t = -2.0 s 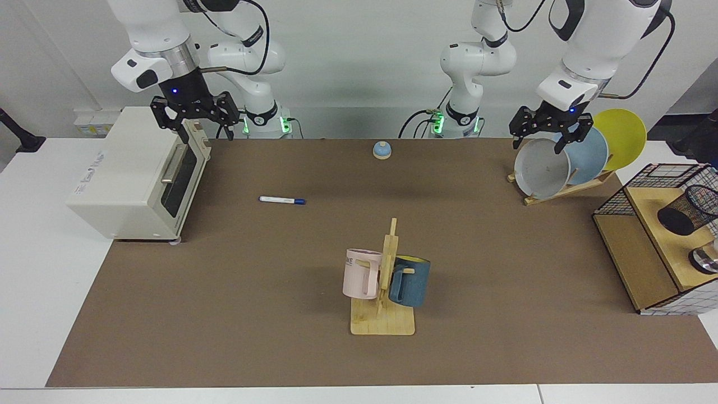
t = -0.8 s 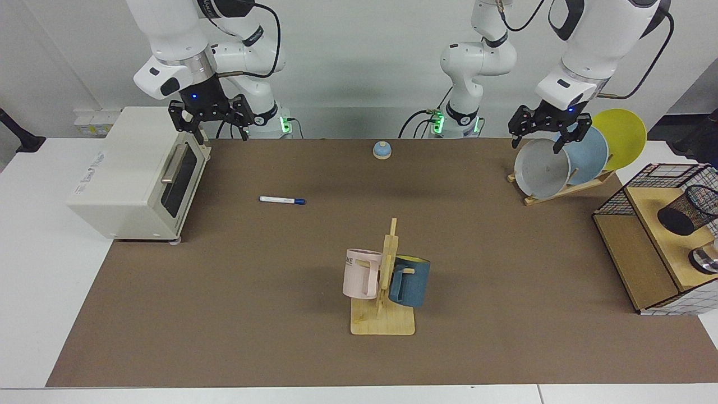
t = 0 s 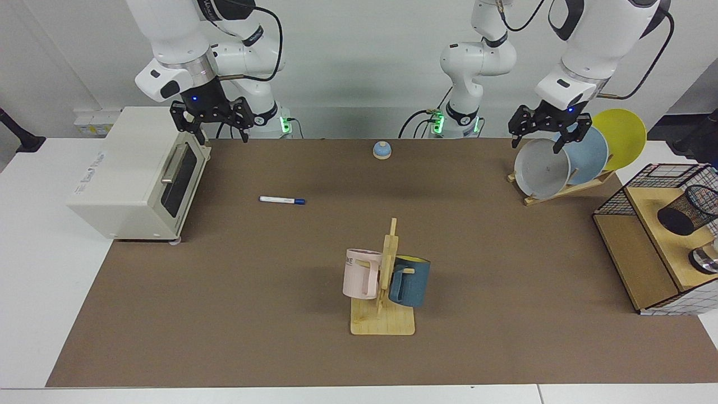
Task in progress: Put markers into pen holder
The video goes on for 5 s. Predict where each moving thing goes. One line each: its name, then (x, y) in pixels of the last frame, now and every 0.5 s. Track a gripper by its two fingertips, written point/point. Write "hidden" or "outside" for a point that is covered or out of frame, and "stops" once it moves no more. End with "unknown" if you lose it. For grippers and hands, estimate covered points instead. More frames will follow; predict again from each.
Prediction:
robot's right gripper: (205, 143)/(245, 141) (218, 145)/(252, 151) (239, 158)/(264, 173) (251, 171)/(270, 190) (249, 177)/(275, 189) (248, 181)/(271, 194) (229, 180)/(250, 195) (249, 177)/(271, 193) (255, 179)/(279, 193) (261, 186)/(292, 183) (261, 209)/(282, 189)

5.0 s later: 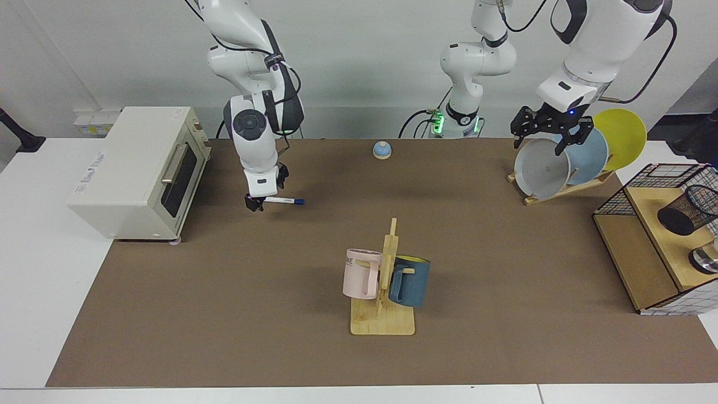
white marker with blue cap: (282, 200) (282, 200) (282, 200) (282, 200) (287, 202) (302, 200) (334, 187) (376, 169) (408, 156) (415, 154) (417, 152)
robot's left gripper: (517, 147)/(556, 153) (517, 147)/(555, 153) (516, 147)/(554, 153) (516, 147)/(554, 153) (516, 146)/(555, 154) (518, 146)/(556, 163) (514, 145)/(543, 170) (484, 143)/(504, 169) (452, 137)/(462, 164) (438, 136)/(447, 163) (428, 139)/(434, 159)
robot's right gripper: (262, 209)/(281, 189) (259, 215)/(270, 191) (260, 212)/(268, 194) (262, 206)/(266, 196) (267, 203)/(268, 198) (276, 205)/(278, 200) (311, 194)/(312, 189) (351, 175)/(352, 171) (383, 165)/(384, 160) (390, 164)/(390, 159) (394, 162)/(395, 157)

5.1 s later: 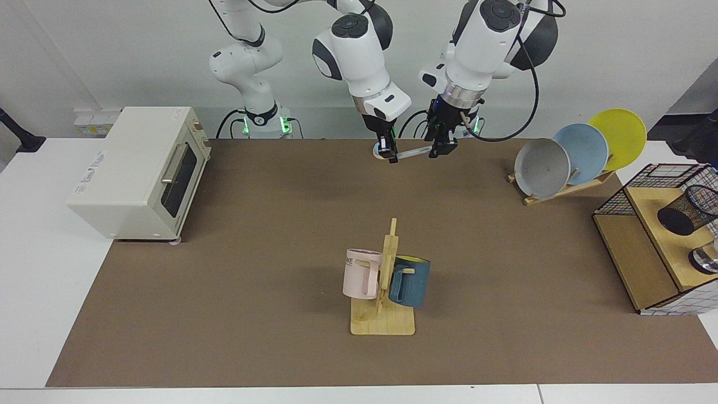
white marker with blue cap: (417, 151) (417, 150) (420, 154) (448, 161) (491, 169) (544, 169) (612, 169) (681, 169) hidden hidden (707, 209)
robot's left gripper: (427, 141)/(432, 158) (427, 147)/(428, 152) (430, 148)/(431, 153) (458, 155)/(460, 161) (502, 161)/(505, 166) (557, 162)/(561, 167) (627, 155)/(630, 161) (706, 153)/(708, 159) outside outside outside
robot's right gripper: (394, 162)/(395, 157) (394, 162)/(395, 157) (383, 174)/(386, 155) (324, 197)/(347, 173) (292, 199)/(326, 188) (260, 172)/(297, 169) (221, 151)/(261, 147) (215, 152)/(255, 149) (207, 153)/(247, 151) stops

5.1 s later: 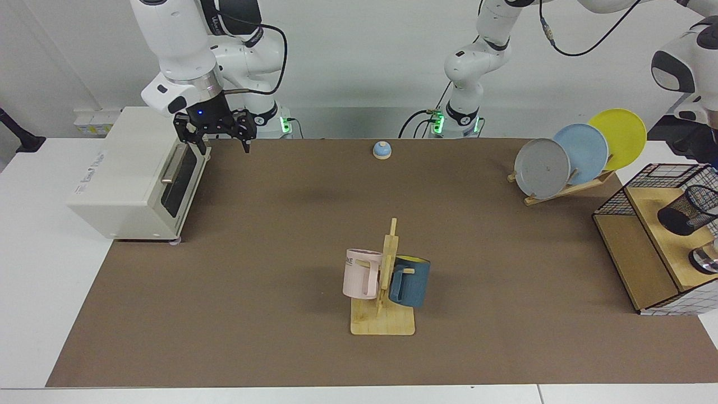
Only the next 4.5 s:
white marker with blue cap: (707, 209) (691, 197) (694, 210) stops
robot's left gripper: outside (689, 156)/outside (628, 165)/(678, 176) (562, 171)/(606, 174) (530, 165)/(570, 166) (532, 162)/(573, 163) (535, 155)/(576, 156) (525, 151)/(568, 153) stops
robot's right gripper: (207, 153)/(247, 151) (189, 149)/(229, 148) (179, 149)/(220, 146) stops

